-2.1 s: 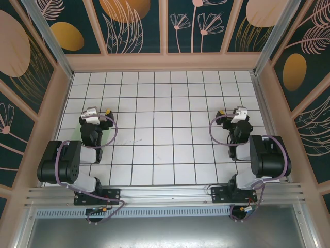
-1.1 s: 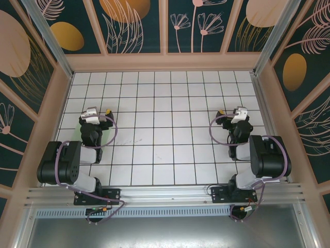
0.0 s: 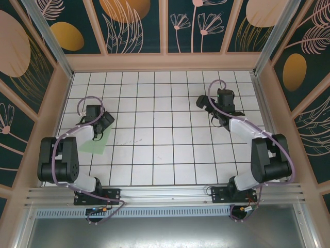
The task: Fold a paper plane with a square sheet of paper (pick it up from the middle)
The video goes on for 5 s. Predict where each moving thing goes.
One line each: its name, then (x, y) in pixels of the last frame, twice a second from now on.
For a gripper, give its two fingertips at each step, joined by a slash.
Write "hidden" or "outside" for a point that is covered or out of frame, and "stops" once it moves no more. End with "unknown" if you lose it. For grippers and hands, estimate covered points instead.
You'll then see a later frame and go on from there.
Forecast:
light green paper sheet: (91, 135) (105, 128) (125, 126) (146, 126) (146, 126) (175, 129) (177, 130) stops
robot's left gripper: (95, 131)/(108, 119) (108, 126)/(120, 116) (151, 124)/(164, 117) (127, 105)/(139, 95) (115, 109)/(128, 98) (116, 111)/(129, 101) (118, 116)/(131, 106) (119, 117)/(132, 107) (120, 116)/(133, 107) stops
robot's right gripper: (200, 100)/(215, 107) (198, 101)/(212, 108) (200, 103)/(213, 110) (165, 112)/(173, 114) (146, 123)/(155, 123) (175, 128)/(184, 127) (169, 131)/(185, 128) (172, 131)/(185, 128) (174, 129)/(185, 128) (171, 127)/(186, 125) (173, 128)/(186, 126)

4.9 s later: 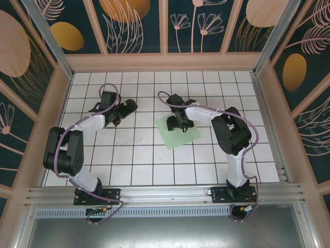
light green paper sheet: (178, 129) (179, 129) (178, 122) (175, 119) (171, 117) (168, 115) (170, 120) (176, 122) (177, 124) stops
robot's left gripper: (122, 117)/(134, 107) (123, 116)/(135, 107) (129, 117)/(139, 108) (146, 115)/(153, 108) (159, 116)/(161, 111) (161, 112)/(161, 111) (164, 117)/(164, 117) (173, 116)/(173, 116) (172, 120)/(172, 120) (164, 118)/(170, 115) (150, 112)/(162, 107)
robot's right gripper: (173, 128)/(186, 126) (176, 126)/(185, 125) (178, 120)/(183, 121) (176, 110)/(179, 113) (175, 106)/(177, 109) (172, 109)/(174, 113) (172, 115)/(180, 123) (180, 116)/(190, 123) (180, 121)/(187, 125) (182, 124)/(187, 126) (183, 124)/(187, 127)

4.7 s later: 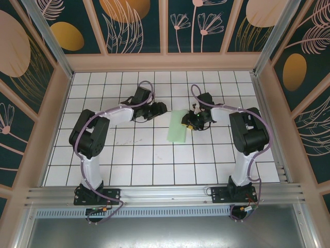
robot's left gripper: (158, 114)/(165, 111) (147, 113)/(161, 108) (148, 111)/(162, 107) (158, 113)/(168, 110) (163, 115)/(171, 112) (172, 120)/(175, 119) (174, 124)/(175, 124) stops
robot's right gripper: (183, 124)/(187, 127) (183, 124)/(188, 127) (183, 125)/(188, 128) (183, 125)/(188, 128) (183, 126)/(188, 128) (183, 126)/(188, 129) (182, 126)/(188, 129) (184, 123)/(192, 126) (183, 118)/(185, 119) (180, 125)/(180, 125) (179, 125)/(180, 125)

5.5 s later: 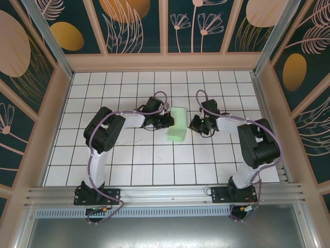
robot's right gripper: (191, 128)/(191, 128) (180, 121)/(180, 121) (195, 120)/(195, 121) (181, 119)/(181, 119) (192, 112)/(192, 113) (184, 113)/(184, 113) (197, 107)/(197, 107) (182, 121)/(182, 121) (181, 129)/(182, 129) (182, 126)/(182, 126) (181, 135)/(181, 135)

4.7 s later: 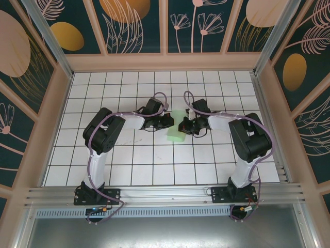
light green paper sheet: (178, 126) (178, 126) (178, 126) (174, 127) (170, 127) (166, 128) stops
robot's left gripper: (173, 125)/(173, 125) (173, 125)/(173, 125) (172, 125)/(173, 125) (172, 125)/(173, 125) (154, 129)/(155, 129) (161, 117)/(162, 117) (171, 118)/(171, 118) (171, 120)/(171, 120) (170, 120)/(171, 120) (171, 119)/(171, 119) (151, 107)/(160, 102)
robot's right gripper: (179, 130)/(179, 130) (185, 139)/(186, 139) (180, 134)/(180, 134) (185, 145)/(185, 145) (180, 125)/(180, 126) (171, 126)/(172, 126) (171, 127)/(172, 127) (171, 127)/(172, 127) (174, 135)/(174, 136) (177, 143)/(178, 143) (173, 119)/(175, 120)

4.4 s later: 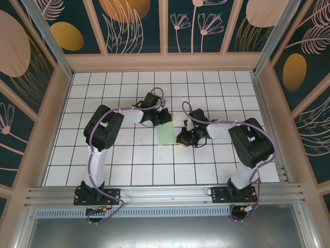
robot's left gripper: (171, 120)/(171, 120) (158, 108)/(166, 104) (143, 118)/(154, 111) (151, 134)/(160, 126) (156, 139)/(163, 132) (157, 140)/(164, 134) (160, 136)/(164, 133) (156, 137)/(156, 137) (157, 136)/(158, 135) (162, 133)/(164, 131) (164, 132)/(168, 128)
robot's right gripper: (177, 143)/(177, 143) (176, 122)/(177, 123) (168, 115)/(170, 116) (169, 115)/(171, 116) (170, 115)/(171, 116) (170, 115)/(171, 116) (170, 115)/(171, 116) (174, 112)/(176, 114) (168, 124)/(169, 125) (169, 127)/(170, 128) (169, 126)/(171, 127)

